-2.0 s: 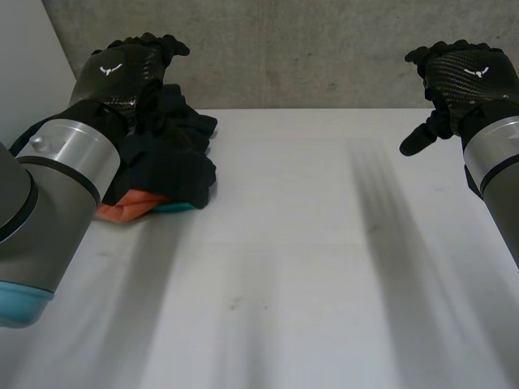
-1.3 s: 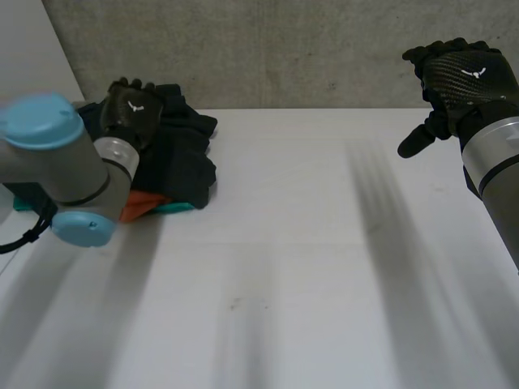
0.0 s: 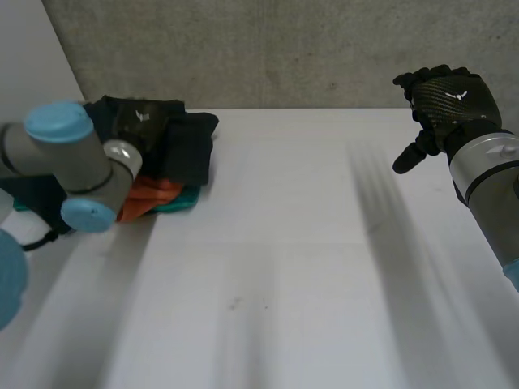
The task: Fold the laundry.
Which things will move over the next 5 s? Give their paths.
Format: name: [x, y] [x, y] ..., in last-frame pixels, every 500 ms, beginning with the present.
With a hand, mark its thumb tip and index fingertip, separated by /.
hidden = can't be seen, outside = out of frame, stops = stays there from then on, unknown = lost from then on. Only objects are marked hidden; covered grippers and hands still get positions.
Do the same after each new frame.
black shorts: [118, 156] [288, 178] [300, 258] [303, 241] [316, 196] [319, 225] [322, 236] [336, 205] [315, 214] [281, 220] [282, 227]
left robot hand: [157, 150]/[165, 120] [312, 122]/[327, 77] [251, 223]/[273, 139] [231, 265]/[253, 200] [241, 193]/[254, 162] [230, 213]/[230, 170] [295, 245]/[308, 205] [271, 183]/[285, 149] [215, 198]/[219, 178] [173, 182]/[177, 165] [207, 280]/[223, 207]
right robot hand: [396, 169]/[395, 81] [434, 145]/[440, 53] [448, 212]/[416, 135] [384, 248]/[357, 179] [398, 149]/[372, 111] [401, 159]/[374, 100] [412, 216]/[382, 169] [433, 166]/[420, 131] [387, 162]/[352, 98] [385, 166]/[347, 105] [392, 248]/[363, 204]

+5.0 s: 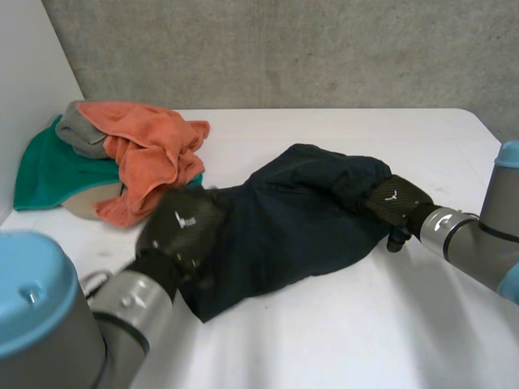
black shorts: [282, 227] [277, 228] [279, 226] [289, 176] [313, 98] [314, 143] [309, 220] [302, 264] [301, 268] stops
left robot hand: [207, 280]/[223, 207] [212, 312]/[229, 255] [220, 311]/[235, 271] [171, 130]/[185, 97] outside outside [199, 332]/[212, 304] [194, 250]/[217, 188] [224, 208]/[247, 172] [219, 214]/[237, 182] [216, 221]/[235, 193]
right robot hand: [392, 248]/[363, 204] [386, 237]/[362, 211] [393, 238]/[371, 212] [465, 142]/[438, 115] outside outside [422, 296]/[397, 267] [425, 308]/[398, 277] [424, 310]/[397, 277] [425, 311]/[397, 279] [423, 314]/[395, 283]

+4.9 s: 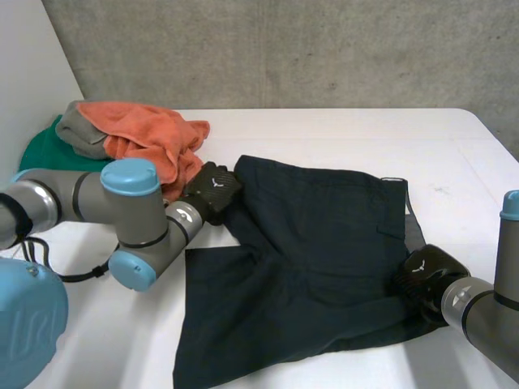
black shorts: [301, 268] [299, 267] [298, 267] [299, 267] [304, 262] [322, 242] [326, 231] [328, 227] [311, 240] [298, 251] [296, 253]
left robot hand: [219, 220]/[238, 191] [204, 222]/[220, 199] [197, 227]/[207, 203] [202, 299]/[216, 268] [210, 332]/[226, 295] [228, 211]/[243, 171] [228, 177]/[245, 123] [226, 213]/[242, 152] [199, 215]/[213, 141] [216, 212]/[233, 133] [262, 243]/[278, 182]
right robot hand: [423, 314]/[395, 284] [423, 310]/[393, 280] [423, 310]/[395, 280] [431, 308]/[405, 273] [436, 292]/[412, 254] [424, 221]/[406, 190] [424, 205]/[403, 149] [432, 242]/[418, 198] [320, 235]/[306, 225] [285, 221]/[268, 200] [347, 248]/[321, 182]

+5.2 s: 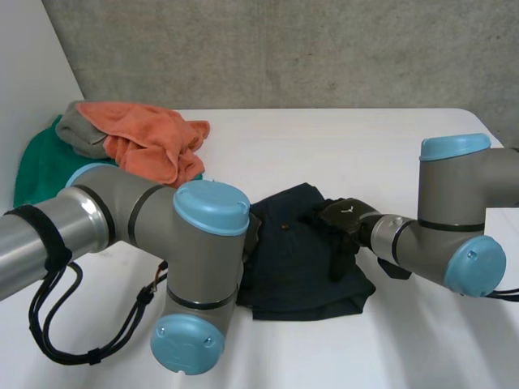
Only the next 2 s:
black shorts: [294, 255] [294, 255] [294, 255] [302, 242] [448, 167]
left robot hand: [250, 271]/[261, 223] [247, 231]/[280, 146] [268, 258]/[317, 173] [264, 235]/[317, 162] [314, 217]/[370, 120]
right robot hand: [335, 277]/[302, 217] [381, 241]/[375, 168] [341, 301]/[328, 230] [350, 255]/[339, 219] [491, 178]/[483, 144]

